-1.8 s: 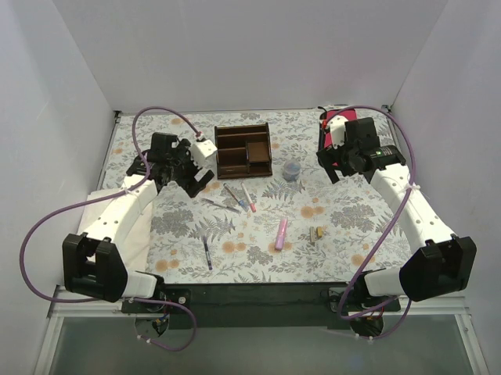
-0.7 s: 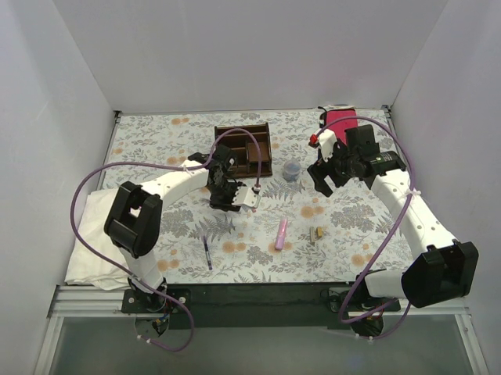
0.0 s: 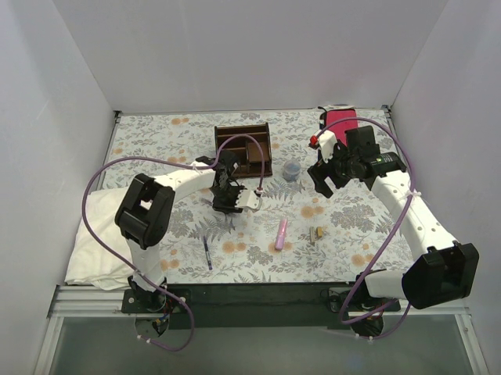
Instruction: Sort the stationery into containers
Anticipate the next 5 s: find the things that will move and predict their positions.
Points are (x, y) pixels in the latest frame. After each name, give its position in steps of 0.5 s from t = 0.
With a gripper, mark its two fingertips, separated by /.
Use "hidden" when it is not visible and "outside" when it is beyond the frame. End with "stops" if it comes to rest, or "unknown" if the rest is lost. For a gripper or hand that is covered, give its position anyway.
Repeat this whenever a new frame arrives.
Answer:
slim grey pen: (221, 205) (220, 206) (218, 162) (223, 130) (234, 127) (238, 128) (243, 137) stops
robot's left gripper: (230, 207)/(228, 214) (231, 208)/(230, 210) (240, 140)/(240, 143) (229, 126)/(230, 128) (238, 109)/(239, 111) (241, 117)/(242, 118) (242, 128)/(244, 131) (230, 102)/(239, 124) (229, 165)/(222, 181) (234, 190)/(224, 200) (244, 199)/(236, 205)
robot's right gripper: (316, 189)/(333, 170) (317, 190)/(334, 172) (319, 189)/(336, 172) (315, 179)/(335, 163) (315, 177)/(336, 162) (316, 171)/(338, 157) (314, 169)/(335, 155) (314, 172)/(335, 159) (309, 177)/(327, 162) (310, 182)/(326, 169) (313, 188)/(328, 173)

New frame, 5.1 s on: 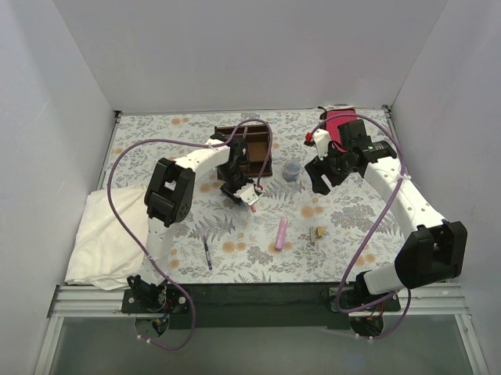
marker with light blue cap: (236, 196) (238, 184) (244, 152) (236, 115) (233, 111) (237, 124) (241, 132) (241, 133) (239, 142) stops
robot's left gripper: (244, 200)/(237, 205) (238, 206)/(236, 208) (254, 150)/(253, 153) (229, 91)/(231, 93) (237, 104)/(238, 105) (239, 114)/(240, 116) (246, 123)/(247, 124) (245, 124)/(246, 126) (239, 116)/(246, 125) (232, 123)/(229, 144) (240, 195)/(226, 209)
robot's right gripper: (314, 190)/(328, 175) (314, 190)/(328, 175) (315, 191)/(329, 176) (315, 190)/(329, 176) (317, 190)/(332, 176) (319, 189)/(334, 175) (318, 190)/(334, 177) (317, 190)/(332, 177) (316, 189)/(332, 175) (315, 191)/(329, 177) (312, 199)/(325, 186)

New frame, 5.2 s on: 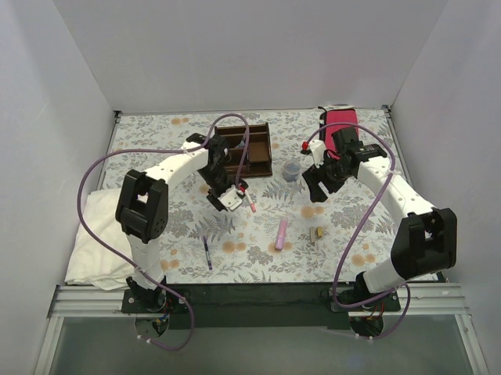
white marker with pink cap: (249, 198) (249, 198) (249, 198) (249, 198) (244, 168) (236, 119) (232, 105) (236, 124) (237, 135) (236, 143) (236, 143)
robot's left gripper: (242, 198)/(228, 211) (258, 195)/(247, 203) (253, 201)/(245, 205) (250, 204)/(248, 205) (261, 182)/(259, 184) (231, 109)/(232, 111) (232, 97)/(233, 99) (236, 115)/(237, 117) (238, 127)/(239, 128) (239, 127)/(241, 132) (216, 109)/(222, 129)
robot's right gripper: (312, 200)/(325, 186) (313, 207)/(326, 193) (312, 207)/(325, 193) (314, 209)/(327, 194) (314, 212)/(327, 198) (313, 206)/(325, 193) (315, 206)/(328, 192) (316, 206)/(329, 193) (315, 200)/(328, 188) (313, 200)/(326, 187) (307, 198)/(319, 185)

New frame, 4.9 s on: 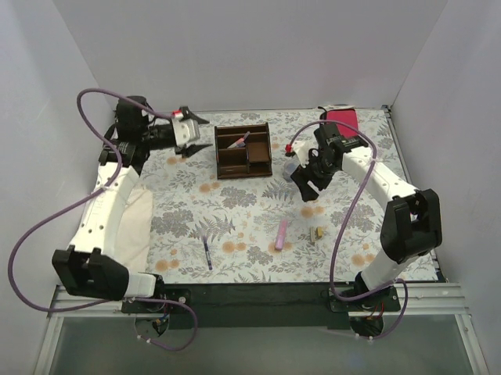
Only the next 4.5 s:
dark blue pen: (207, 253) (207, 253) (207, 253) (207, 253) (208, 253) (209, 249) (214, 232) (225, 185) (236, 140) (236, 125)
robot's left gripper: (209, 123)/(213, 144) (206, 220)/(196, 236) (225, 201)/(227, 207) (208, 222)/(220, 220) (197, 246)/(206, 243) (201, 247)/(206, 245) (210, 237)/(213, 237) (230, 150)/(232, 151) (240, 134)/(242, 136) (237, 117)/(240, 119)
robot's right gripper: (303, 200)/(313, 185) (289, 206)/(294, 187) (289, 210)/(297, 192) (289, 218)/(297, 201) (294, 223)/(302, 205) (296, 222)/(304, 204) (298, 222)/(307, 204) (300, 213)/(310, 195) (303, 203)/(314, 184) (306, 201)/(317, 183)

